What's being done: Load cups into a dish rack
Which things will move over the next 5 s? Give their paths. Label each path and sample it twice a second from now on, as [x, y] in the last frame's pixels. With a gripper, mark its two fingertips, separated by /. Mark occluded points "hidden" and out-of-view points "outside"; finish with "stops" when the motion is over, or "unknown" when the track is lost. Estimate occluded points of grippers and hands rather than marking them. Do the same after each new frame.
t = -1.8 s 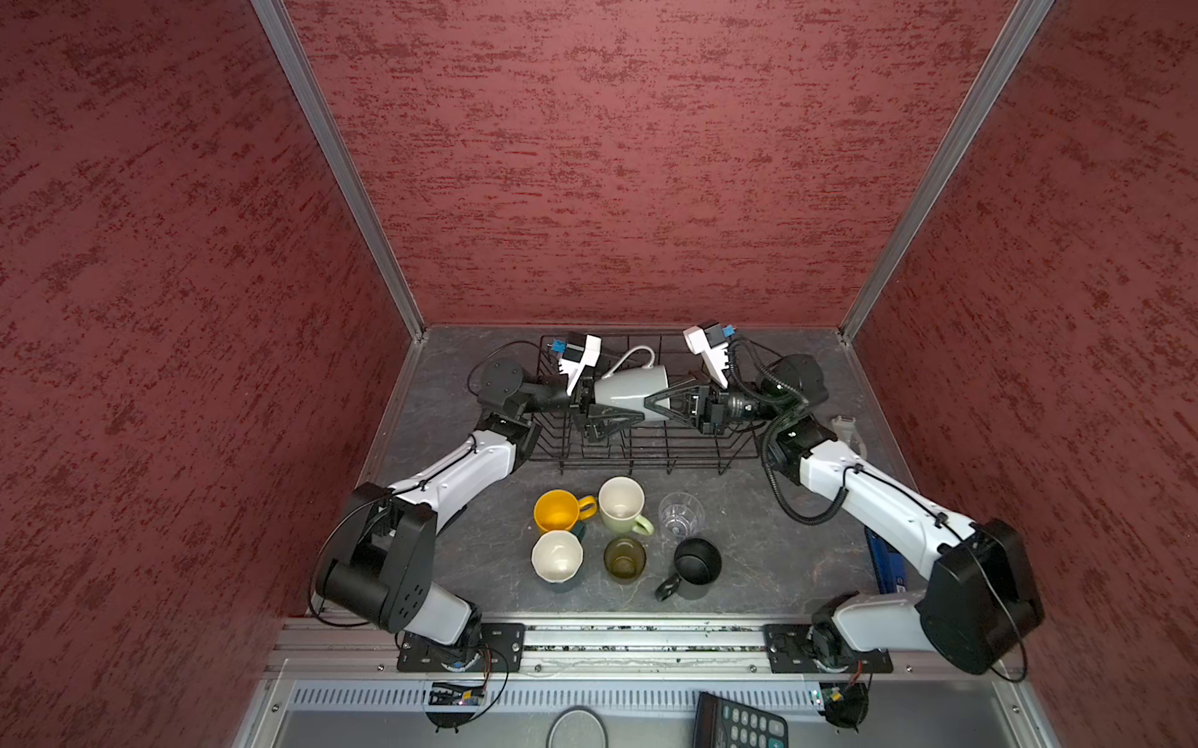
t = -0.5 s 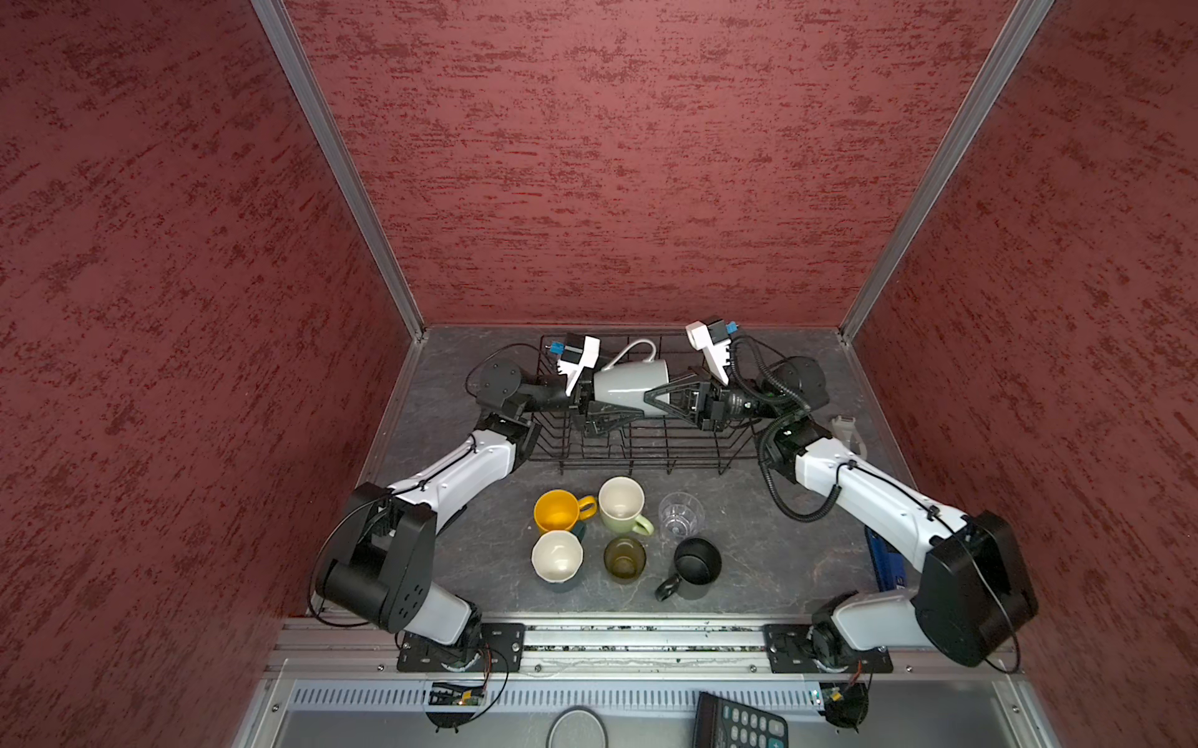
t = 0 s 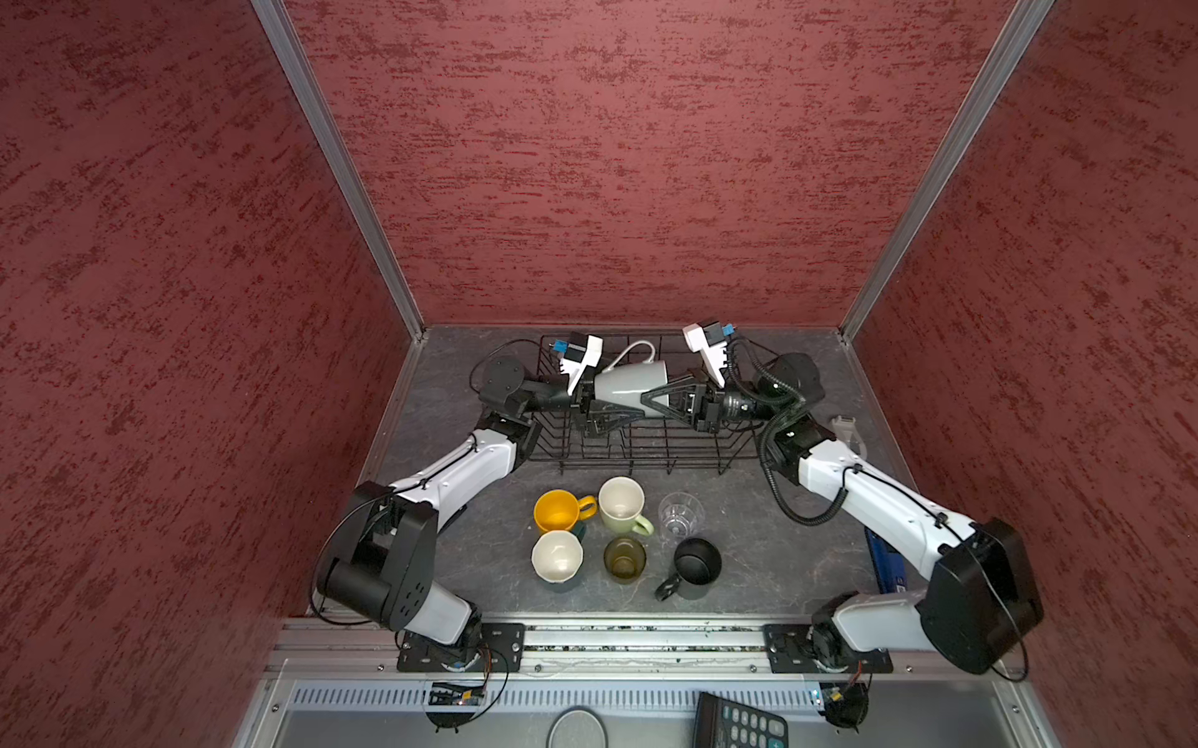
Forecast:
light grey mug: [633, 383] [630, 374] [621, 359] [614, 348] [614, 349] [620, 358] [625, 366] [620, 375] stops
robot's left gripper: [644, 371]/[643, 412] [642, 367]/[642, 405] [622, 350]/[633, 379] [607, 331]/[630, 350] [601, 347]/[628, 368] [604, 336]/[627, 364] [609, 351]/[627, 381] [603, 361]/[622, 389] [606, 369]/[623, 395] stops
robot's right gripper: [641, 398]/[640, 396] [640, 399]/[638, 391] [673, 382]/[690, 362] [697, 369]/[730, 367] [702, 370]/[737, 370] [702, 375]/[737, 375] [702, 377]/[736, 377] [701, 380]/[735, 380] [698, 383]/[730, 385] stops

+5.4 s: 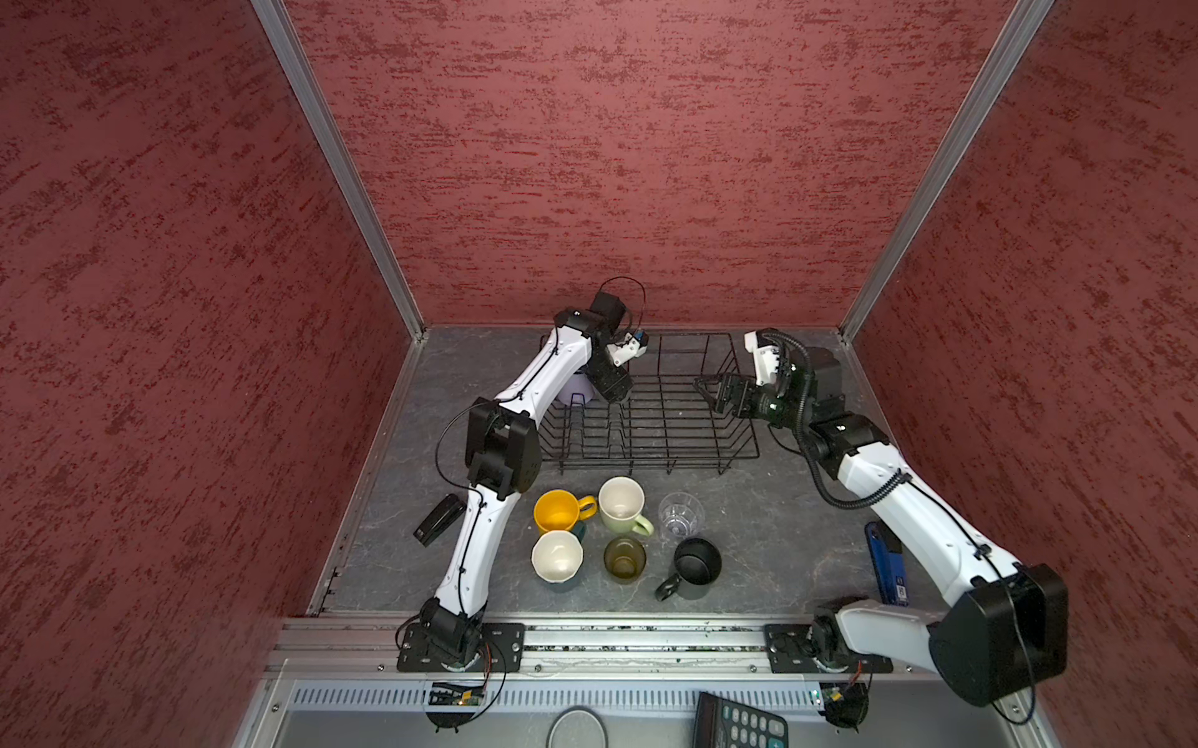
clear glass tumbler: [680, 516] [680, 516] [680, 516] [680, 516] [680, 516] [680, 516] [680, 516] [679, 515] [678, 511] [681, 501] [681, 461]
robot's left gripper: [600, 373]/[622, 398] [600, 371]/[624, 398] [602, 331]/[633, 362] [569, 289]/[613, 311] [564, 314]/[608, 330] [556, 315]/[599, 327] [544, 311]/[588, 322] [539, 316]/[583, 326] stops
robot's right gripper: [696, 382]/[726, 385] [696, 382]/[725, 385] [704, 392]/[729, 395] [709, 436]/[736, 434] [698, 498]/[724, 494] [694, 518]/[720, 514] [684, 523]/[702, 519] [688, 512]/[693, 511] [691, 507]/[693, 507] [700, 498]/[703, 498] [706, 462]/[709, 462]

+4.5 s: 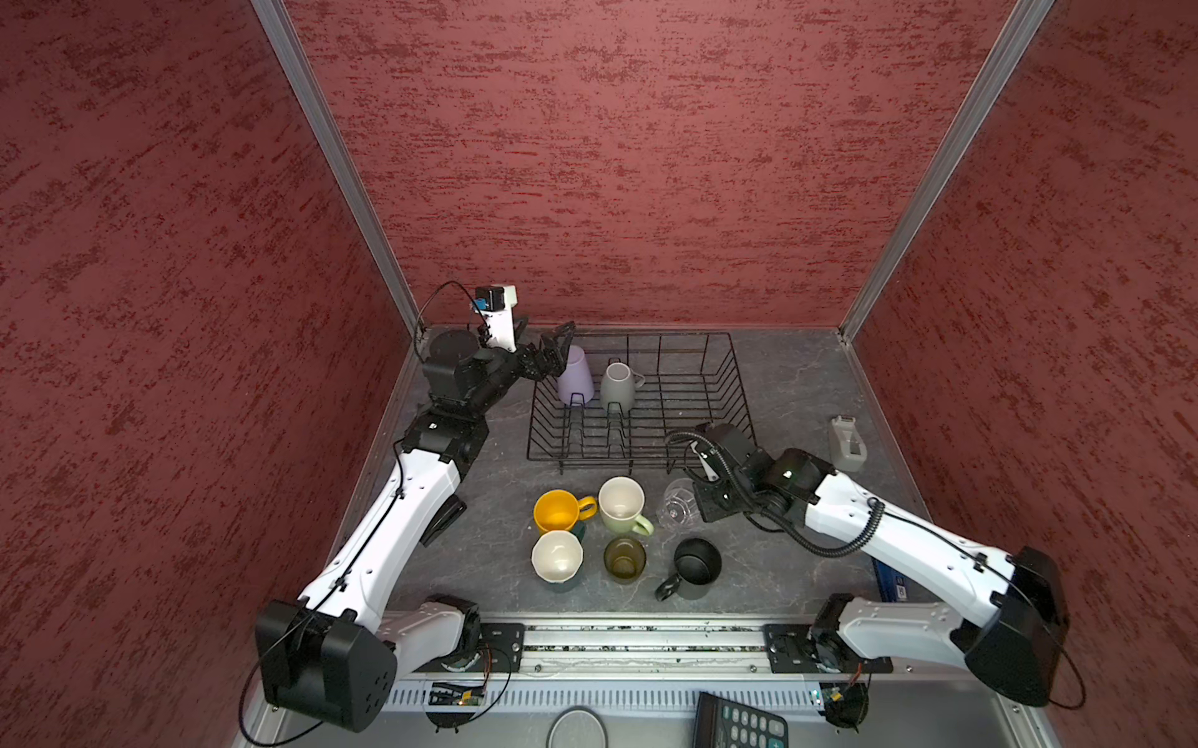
clear glass tumbler: [681, 501] [681, 461] [669, 402] [656, 391] [645, 393] [641, 394] [634, 393] [633, 392] [631, 391] [625, 381] [593, 367]
robot's left gripper: [527, 317]/[572, 325] [532, 312]/[576, 326] [567, 349]/[602, 375] [603, 368]/[624, 413] [613, 375]/[627, 424] [626, 370]/[637, 421] [635, 370]/[644, 420] [639, 377]/[645, 419] [640, 375]/[645, 417] [630, 367]/[642, 406] [591, 361]/[614, 385]
robot's right gripper: [700, 498]/[703, 498] [706, 462]/[709, 462] [690, 397]/[692, 398] [671, 387]/[672, 387] [667, 388]/[667, 388] [659, 389]/[659, 388] [650, 389]/[650, 388] [646, 391]/[646, 391] [646, 389]/[646, 389] [645, 389]/[650, 387] [682, 370]/[706, 371]

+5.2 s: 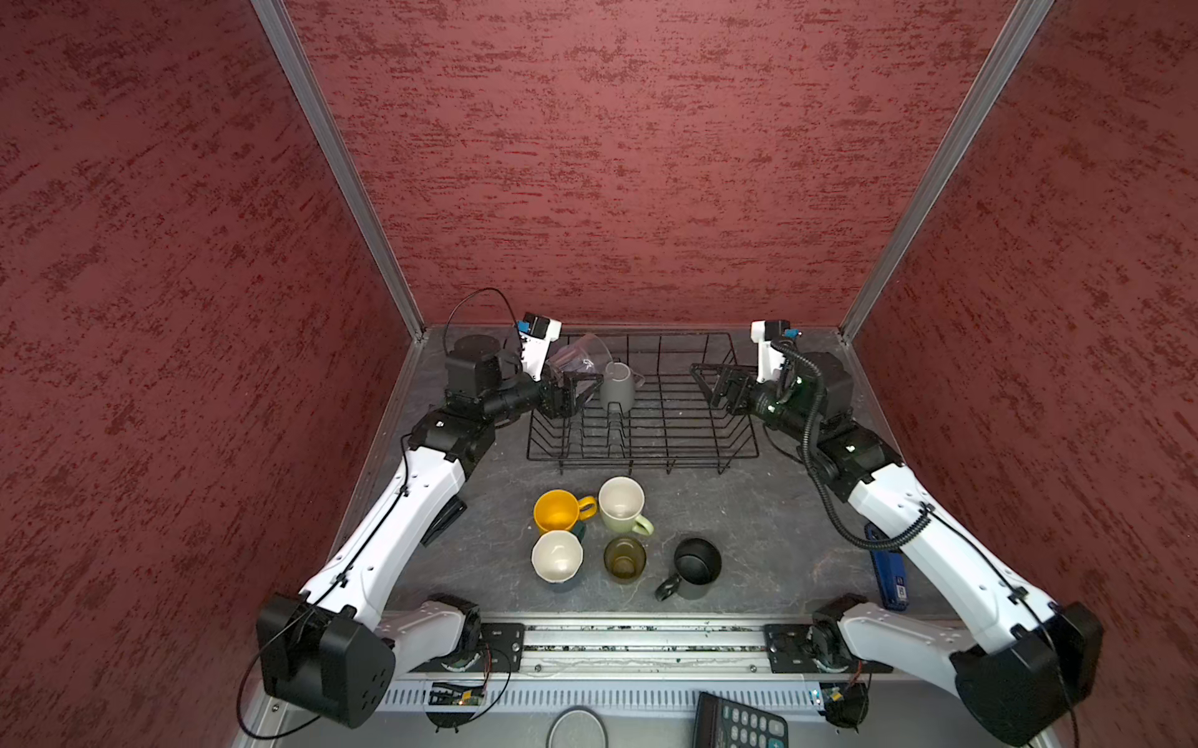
clear glass tumbler: [578, 363] [569, 376] [572, 395] [574, 406] [575, 411] stops
robot's left gripper: [574, 364]/[601, 378] [552, 395]/[585, 401] [550, 406]/[585, 413] [553, 411]/[587, 419] [554, 412]/[588, 420] [555, 411]/[587, 419] [556, 417]/[588, 425] stops

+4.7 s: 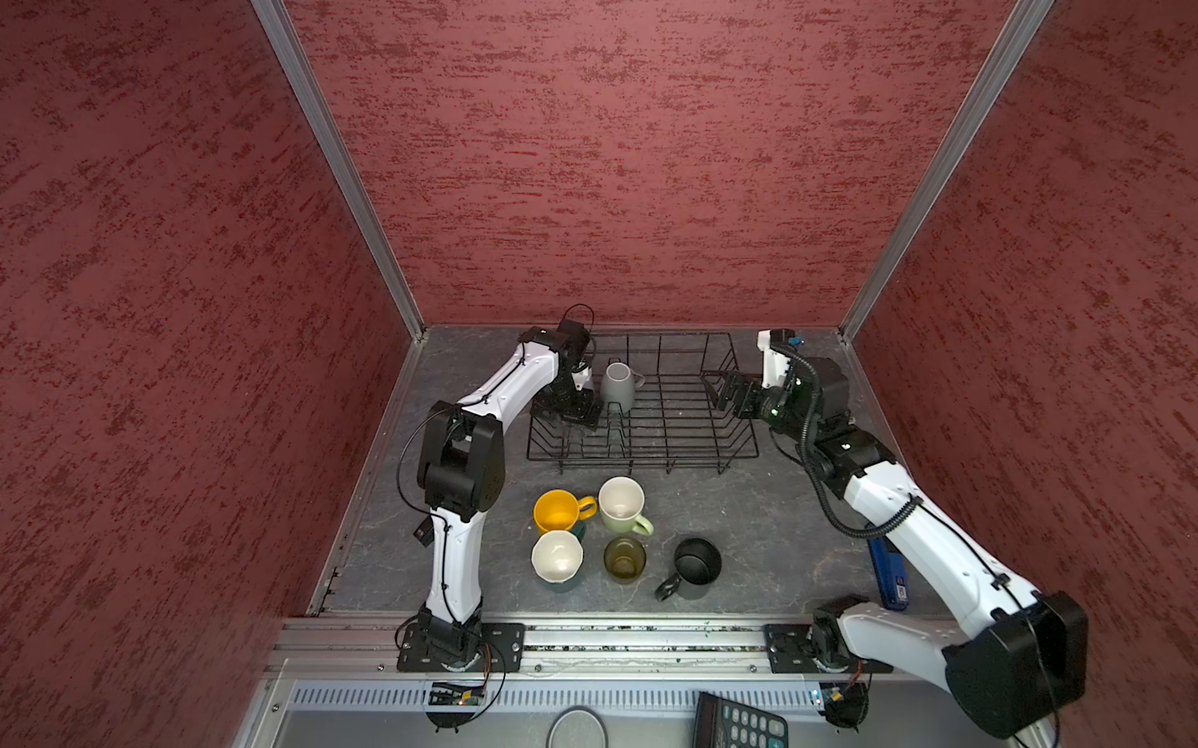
robot's left gripper: [554, 420]/[595, 429] [552, 420]/[593, 429] [548, 399]/[589, 407] [555, 401]/[585, 406] [556, 402]/[585, 407] [556, 401]/[584, 406] [556, 403]/[584, 409] [556, 404]/[584, 410] [559, 406]/[592, 413] [556, 409]/[598, 417] [534, 365]/[583, 374]

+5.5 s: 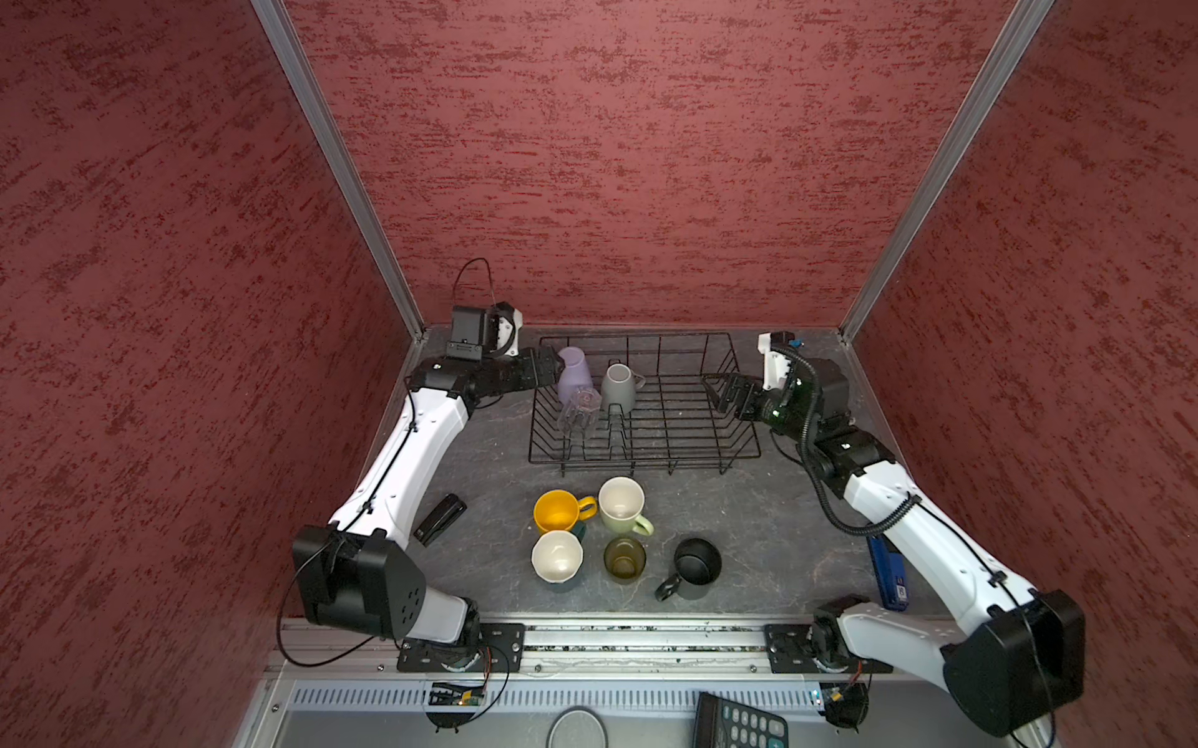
robot's left gripper: [519, 372]/[562, 364] [549, 358]/[583, 361] [564, 386]/[607, 398] [562, 389]/[606, 403] [565, 395]/[605, 408] [566, 402]/[597, 411] [565, 402]/[594, 410] [559, 393]/[589, 400] [557, 405]/[587, 411] [561, 410]/[591, 415] [560, 416]/[590, 420]

